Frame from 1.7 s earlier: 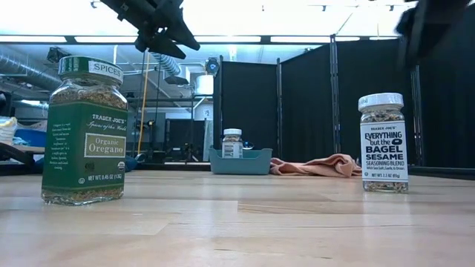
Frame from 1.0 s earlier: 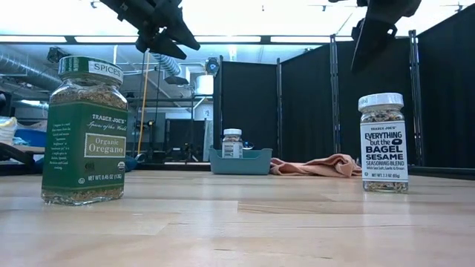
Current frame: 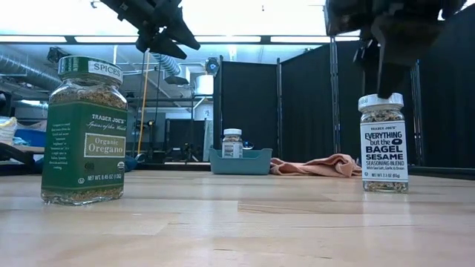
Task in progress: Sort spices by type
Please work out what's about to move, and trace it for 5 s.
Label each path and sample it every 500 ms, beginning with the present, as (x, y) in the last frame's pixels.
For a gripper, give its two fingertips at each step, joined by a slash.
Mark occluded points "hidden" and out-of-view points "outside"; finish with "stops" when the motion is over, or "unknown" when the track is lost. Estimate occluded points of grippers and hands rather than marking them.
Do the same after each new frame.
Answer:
white-capped bagel seasoning jar: (384, 143) (379, 143) (375, 143) (371, 143) (316, 113) (268, 89) (260, 88) (267, 86) (263, 97) (263, 108) (260, 112)
robot's right gripper: (381, 103)/(366, 114) (384, 112)/(369, 123) (375, 115)/(366, 123) (366, 114)/(361, 121) (307, 78)/(312, 90) (262, 66)/(273, 76) (259, 72)/(272, 80) (264, 68)/(276, 76) (261, 80)/(273, 88) (255, 95)/(268, 99) (252, 96)/(265, 100)

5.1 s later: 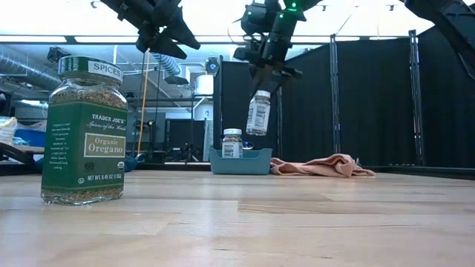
white-capped bagel seasoning jar: (259, 113) (259, 131) (255, 142) (258, 145) (258, 146) (258, 151) (254, 151) stops
robot's right gripper: (251, 98)/(264, 102) (250, 116)/(263, 120) (246, 127)/(259, 131) (249, 130)/(262, 133) (250, 130)/(263, 133) (247, 137)/(260, 139) (241, 138)/(256, 141) (237, 128)/(254, 132) (246, 100)/(260, 105) (247, 35)/(253, 56) outside/(244, 6)

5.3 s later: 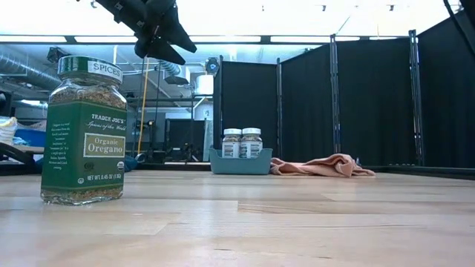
green oregano jar: (85, 131) (85, 131) (85, 131) (85, 131) (85, 131) (85, 131) (85, 131) (87, 131) (87, 129) (130, 84) (183, 28)
robot's right gripper: outside outside outside outside outside/(100, 19) (45, 30)/(89, 68) (61, 79)/(100, 105) (69, 85)/(102, 106) (75, 86)/(103, 106) (125, 60)/(146, 79) outside/(191, 20)

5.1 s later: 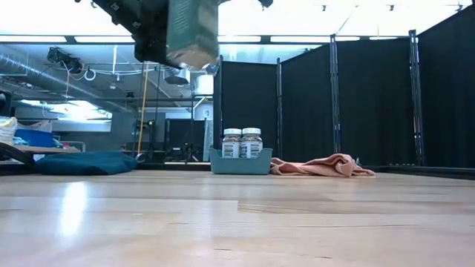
green oregano jar: (194, 16) (268, 3) (347, 1) hidden hidden hidden hidden hidden hidden hidden hidden
robot's left gripper: (184, 67)/(192, 53) (186, 66)/(194, 50) (193, 57)/(200, 38) (193, 56)/(201, 37) (193, 56)/(200, 37) (193, 56)/(201, 38) (198, 47)/(207, 28) (196, 49)/(207, 31) (193, 50)/(206, 33) (192, 50)/(206, 34) (196, 57)/(211, 43)
robot's right gripper: outside/(201, 9) outside outside outside outside outside outside outside outside outside outside

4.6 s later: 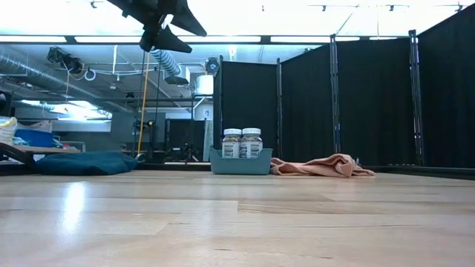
robot's left gripper: (192, 51)/(206, 35) (198, 59)/(213, 45) (205, 61)/(220, 47) (205, 61)/(220, 46) (205, 61)/(220, 46) (206, 59)/(221, 44) (206, 60)/(221, 44) (207, 59)/(222, 43) (207, 59)/(222, 43) (208, 58)/(223, 41) (219, 47)/(229, 19)

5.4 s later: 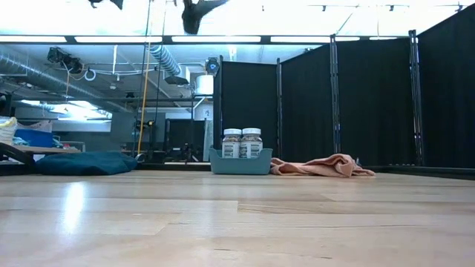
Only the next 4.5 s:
robot's left gripper: (233, 2)/outside outside outside outside outside outside (128, 35)/outside (134, 58)/(130, 23) (130, 38)/outside (126, 31)/outside
robot's right gripper: outside outside outside outside outside outside outside outside outside/(403, 14) (415, 56)/(395, 73)

